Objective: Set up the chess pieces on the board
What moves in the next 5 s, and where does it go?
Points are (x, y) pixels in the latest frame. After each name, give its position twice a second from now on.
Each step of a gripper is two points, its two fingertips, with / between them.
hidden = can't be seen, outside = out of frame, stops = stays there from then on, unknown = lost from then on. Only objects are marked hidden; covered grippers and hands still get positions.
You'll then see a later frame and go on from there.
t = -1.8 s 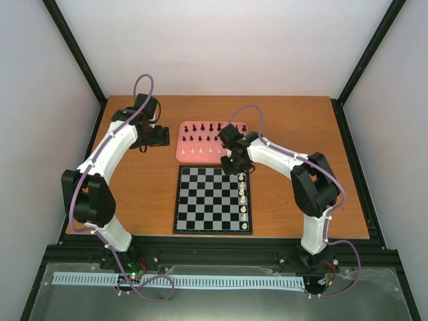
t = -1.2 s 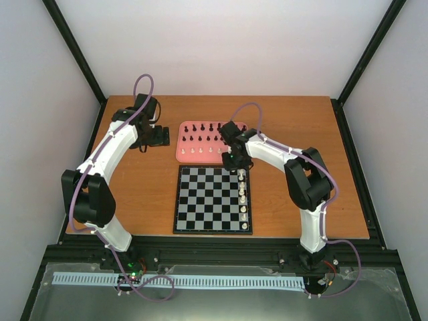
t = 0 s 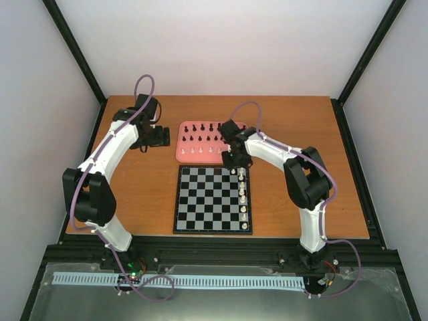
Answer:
white pawn: hidden (236, 152) (236, 152) (236, 152) (237, 152) hidden (233, 180) stops
robot's right gripper: (229, 167)/(236, 165) (228, 145)/(235, 144) (232, 149)/(238, 149) (233, 152)/(238, 151) (236, 151)/(237, 151) (238, 145)/(238, 145) (229, 174)/(229, 174) (232, 179)/(232, 179) (231, 177)/(231, 177) stops

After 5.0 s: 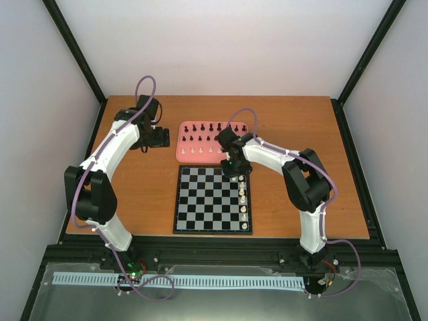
white pawn: hidden hidden hidden (228, 151) (228, 151) (229, 152) hidden hidden (235, 182) stops
robot's right gripper: (231, 175)/(233, 175) (227, 172)/(237, 170) (221, 147)/(231, 145) (223, 152)/(231, 150) (224, 153)/(232, 151) (226, 152)/(230, 151) (230, 150)/(230, 150) (233, 150)/(233, 150) (234, 180)/(234, 180) stops

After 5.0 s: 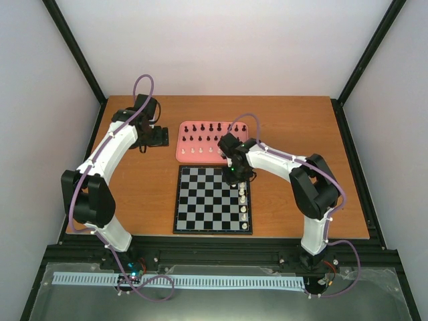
white pawn: (219, 150) (219, 150) (219, 150) (219, 150) (219, 150) (219, 150) (219, 151) (220, 151) hidden hidden (235, 193)
robot's right gripper: (232, 182)/(232, 182) (232, 182)/(234, 182) (229, 181)/(236, 179) (212, 150)/(220, 148) (214, 150)/(220, 148) (217, 152)/(223, 150) (216, 152)/(221, 150) (219, 151)/(219, 150) (223, 149)/(223, 149) (229, 179)/(229, 179) (233, 190)/(233, 190)

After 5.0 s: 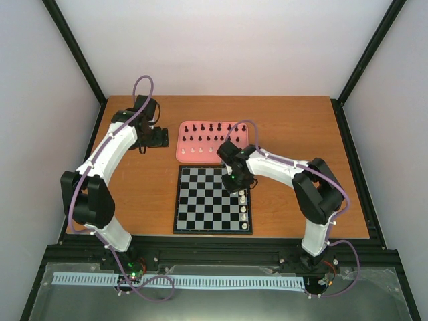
robot's right gripper: (233, 190)/(233, 190) (231, 189)/(232, 189) (231, 189)/(234, 188) (228, 188)/(230, 187) (229, 188)/(231, 188) (228, 185)/(231, 184) (230, 188)/(234, 186) (231, 189)/(235, 187) (233, 190)/(236, 188) (224, 181)/(230, 178) (206, 155)/(215, 152)

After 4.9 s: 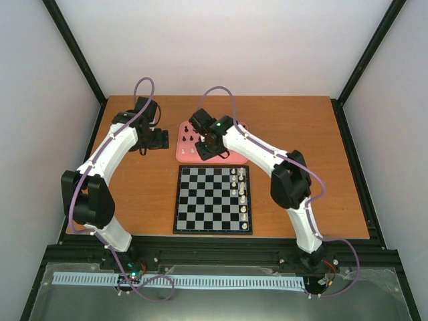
robot's right gripper: (204, 155)/(213, 151) (207, 147)/(215, 145) (208, 152)/(214, 150) (210, 150)/(213, 149) (211, 148)/(212, 148) (218, 154)/(218, 154) (228, 195)/(229, 194) (228, 196)/(229, 196) (231, 197)/(231, 197) stops

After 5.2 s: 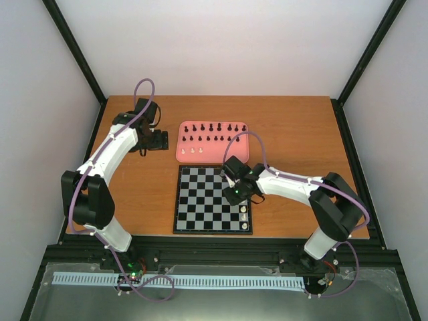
robot's right gripper: (231, 198)/(233, 197) (228, 197)/(234, 193) (210, 165)/(219, 160) (199, 153)/(206, 150) (197, 150)/(203, 147) (198, 151)/(202, 150) (200, 149)/(200, 149) (209, 151)/(209, 151) (230, 204)/(230, 204) stops

